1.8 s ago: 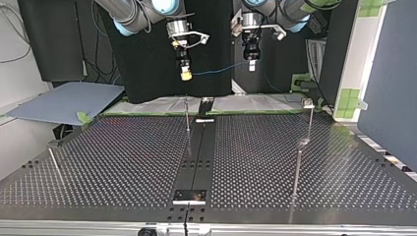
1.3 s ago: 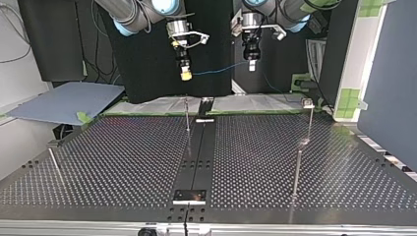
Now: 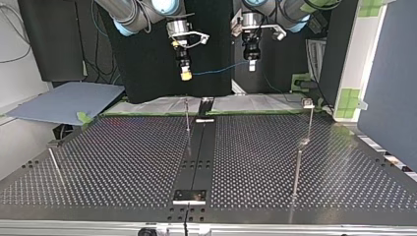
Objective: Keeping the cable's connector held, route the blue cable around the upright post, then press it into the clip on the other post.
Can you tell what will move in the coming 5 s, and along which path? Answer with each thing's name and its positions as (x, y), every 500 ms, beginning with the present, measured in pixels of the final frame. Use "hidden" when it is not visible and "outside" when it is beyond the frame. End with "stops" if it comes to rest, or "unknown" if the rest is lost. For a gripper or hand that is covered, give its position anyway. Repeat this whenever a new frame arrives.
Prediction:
blue cable with connector: (240, 64) (240, 64) (240, 64) (240, 64) (240, 63) (240, 63) (238, 62) (237, 62) (239, 71) (242, 80) (251, 99)
robot's left gripper: (251, 68) (251, 68) (251, 68) (251, 68) (252, 66) (252, 66) (252, 66) (252, 66) (254, 68) (261, 85) (273, 106)
robot's right gripper: (186, 75) (186, 75) (186, 75) (186, 75) (186, 75) (186, 75) (182, 69) (178, 66) (179, 79) (183, 95) (183, 108)

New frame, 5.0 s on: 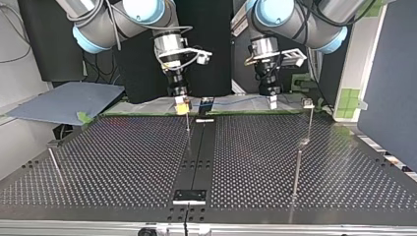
blue cable with connector: (251, 99) (266, 116) (277, 132) (287, 147) (295, 161) (288, 163) (281, 163) (275, 161) (273, 156) (270, 150) (268, 146)
robot's left gripper: (273, 106) (296, 124) (314, 138) (340, 156) (356, 183) (340, 186) (323, 178) (314, 174) (313, 169) (309, 167) (300, 163)
robot's right gripper: (183, 108) (195, 123) (199, 141) (209, 159) (213, 162) (214, 158) (213, 156) (212, 148) (213, 142) (215, 129) (216, 119)

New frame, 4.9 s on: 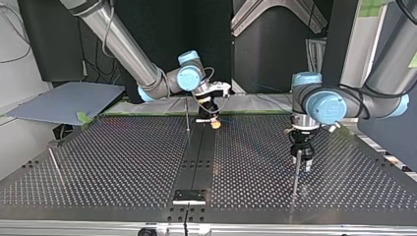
blue cable with connector: (268, 146) (265, 145) (262, 144) (259, 141) (255, 140) (253, 138) stops
robot's left gripper: (301, 165) (295, 161) (295, 162) (294, 162) (294, 162) (294, 162) (294, 162) (294, 162) (293, 162) (290, 160) (290, 159)
robot's right gripper: (216, 121) (215, 112) (212, 104) (208, 99) (205, 92) (197, 89) (191, 87) (186, 84) (180, 88) (177, 90) (171, 88)

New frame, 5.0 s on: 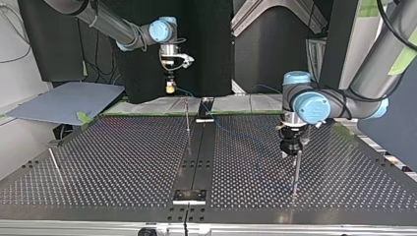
robot's left gripper: (290, 159) (288, 156) (289, 152) (287, 149) (290, 143) (302, 143) (310, 143) (305, 134) (307, 130) (318, 127) (325, 130)
robot's right gripper: (171, 88) (168, 69) (167, 65) (168, 67) stops

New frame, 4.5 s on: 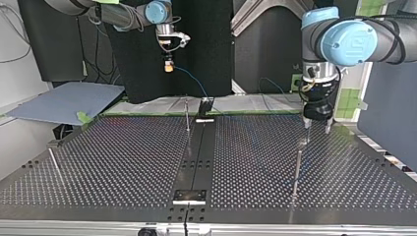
robot's left gripper: (318, 127) (325, 130) (325, 146) (316, 149) (308, 146) (319, 145) (317, 145) (313, 145) (296, 146) (261, 146) (256, 152)

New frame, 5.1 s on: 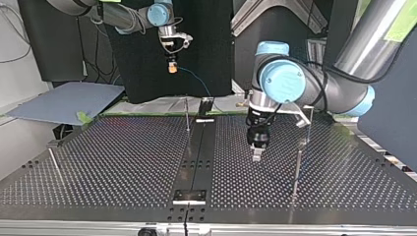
robot's left gripper: (254, 152) (251, 155) (247, 143) (246, 143) (247, 146) (256, 151) (259, 152) (259, 149) (258, 143) (255, 138) (248, 129)

